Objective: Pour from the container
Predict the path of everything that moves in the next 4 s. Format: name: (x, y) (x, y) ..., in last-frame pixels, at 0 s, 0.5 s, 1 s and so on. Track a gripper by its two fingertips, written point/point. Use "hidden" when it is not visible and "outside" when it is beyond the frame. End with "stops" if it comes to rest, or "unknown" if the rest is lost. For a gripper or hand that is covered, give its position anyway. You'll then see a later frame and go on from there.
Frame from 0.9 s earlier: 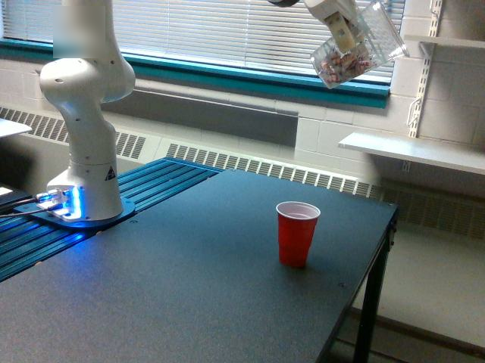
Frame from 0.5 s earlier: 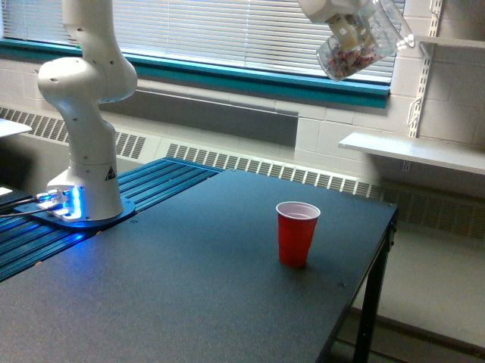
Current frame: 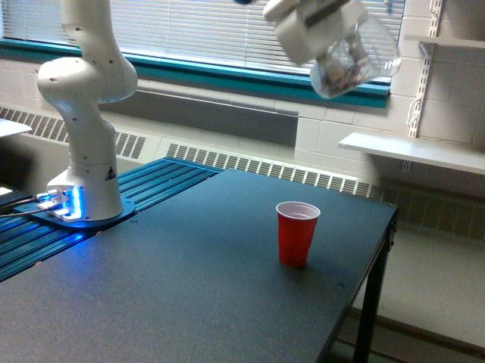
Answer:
clear plastic container: (354, 57) (341, 99) (329, 116) (320, 131) (310, 145) (297, 155) (294, 159) stops
red and white candies: (341, 76) (327, 110) (319, 123) (313, 136) (304, 148) (293, 157) (293, 165) (295, 173) (297, 179)
gripper: (347, 74)/(349, 72) (335, 110)/(337, 107) (321, 124)/(323, 121) (312, 137)/(315, 134) (304, 149)/(307, 147) (293, 158)/(295, 155) (289, 160)/(291, 157) stops

